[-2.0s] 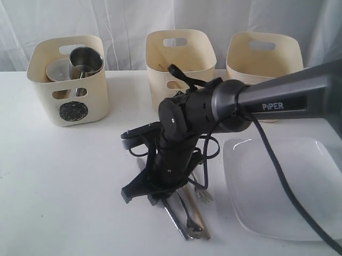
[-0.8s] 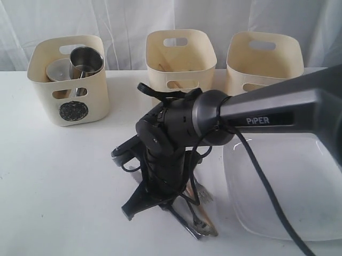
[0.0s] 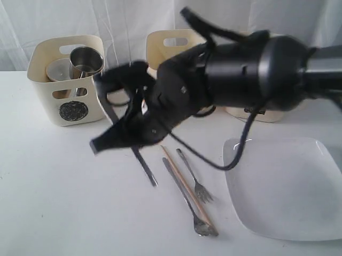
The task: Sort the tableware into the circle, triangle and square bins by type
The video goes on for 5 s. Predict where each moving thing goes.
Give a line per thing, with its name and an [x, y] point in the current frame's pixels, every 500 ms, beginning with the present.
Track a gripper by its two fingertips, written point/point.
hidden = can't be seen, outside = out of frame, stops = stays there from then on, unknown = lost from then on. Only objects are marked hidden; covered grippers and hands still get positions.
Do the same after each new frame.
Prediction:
metal table knife: [127, 140] [173, 34] [186, 36] hidden hidden hidden hidden hidden hidden hidden hidden
metal spoon: [188, 199] [188, 199] [188, 199] [188, 199] [188, 199] [188, 199] [188, 199] [186, 199] [180, 190] [168, 104] [211, 33]
robot's right gripper: [130, 152]/[135, 149] [171, 21]/[176, 22] [178, 35]/[187, 38] [178, 33]/[192, 37] [208, 160]/[208, 159] [189, 218]/[206, 211] [175, 207]/[194, 201] [175, 205]/[186, 201] [174, 198]/[177, 197] [160, 109]/[163, 107] [211, 11]/[214, 11]

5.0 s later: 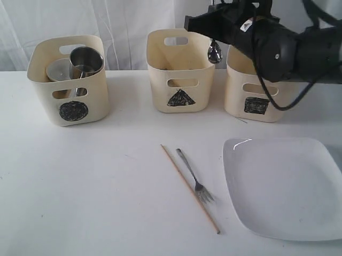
metal spoon: [214, 29] [186, 42] [182, 70] [180, 85] stops
metal fork: [194, 177] [194, 177] [194, 177] [194, 177] [194, 177] [189, 157] [178, 32] [180, 17] hidden hidden hidden
robot's right gripper: [211, 11]/[214, 11] [181, 18]/[193, 18] [198, 118]/[213, 116] [169, 165]/[182, 160] [186, 178]/[198, 171] [189, 171]/[190, 170] [165, 18]/[167, 17] [173, 9]/[174, 8] [171, 33]/[182, 30] [193, 55]/[208, 50] [156, 213]/[173, 203]

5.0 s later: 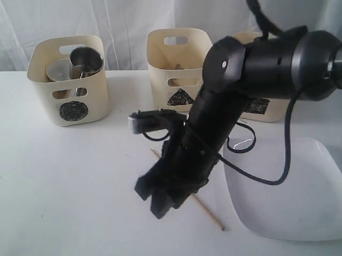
wooden chopstick: [187, 189] [187, 189] [187, 189] [186, 190] [185, 156] [184, 70] [202, 22] [192, 35] [180, 53] [174, 61] [174, 61]
robot's right gripper: [147, 211]/[164, 202] [164, 177]/[181, 166] [174, 187]/[190, 173] [181, 194]/[192, 183] [188, 194]/[190, 192] [190, 88]/[191, 85] [199, 20]/[201, 18] [185, 20]/[188, 19] [207, 23]/[221, 22] outside [333, 155]/[333, 155]

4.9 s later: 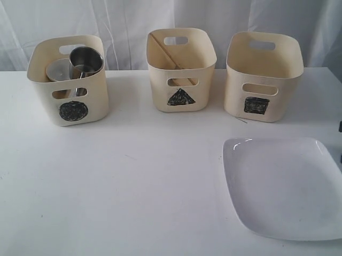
white square plate: [286, 189] [286, 189] [284, 188] [276, 190] [268, 194] [266, 200] [266, 205] [262, 206] [255, 203] [250, 195] [254, 198]
robot's right gripper: outside [329, 160]/outside [307, 168]/[324, 164] [302, 163]/[307, 162] [290, 144]/[291, 144] [281, 151]/[282, 151] [281, 164]/[283, 163] [265, 168]/[273, 165] [261, 164]/[264, 163] [265, 138]/[266, 137] [270, 140]/[271, 139]

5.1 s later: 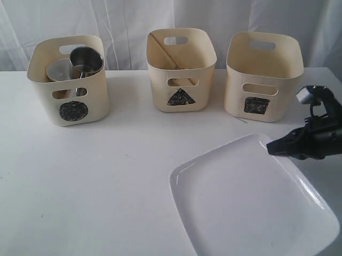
white square plate: [254, 201] [252, 210] [252, 209] [247, 208] [246, 207] [246, 207] [246, 207] [238, 211] [238, 211] [237, 212] [228, 217]
robot's right gripper: [268, 148]/[270, 148] [265, 169]/[268, 169] [259, 167]/[267, 163] [246, 165]/[252, 163] [272, 103]/[272, 103] [255, 138]/[270, 131] [236, 167]/[246, 158] [239, 165]/[245, 160] [248, 141]/[251, 138] [239, 173]/[247, 162] [232, 179]/[235, 174]

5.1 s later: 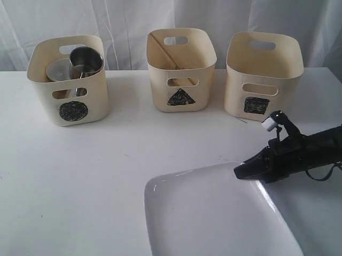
white square plate: [222, 221] [251, 250] [258, 239] [261, 208] [271, 177] [281, 132] [287, 115] [291, 80] [297, 37] [298, 12] [293, 15]
robot's right gripper: [236, 180]/[239, 176] [270, 203]/[271, 198] [272, 190]/[275, 187] [284, 143]/[287, 140] [299, 107]/[302, 104] [309, 65]/[312, 63] [315, 51]/[317, 49] [332, 10]/[335, 8] outside outside outside

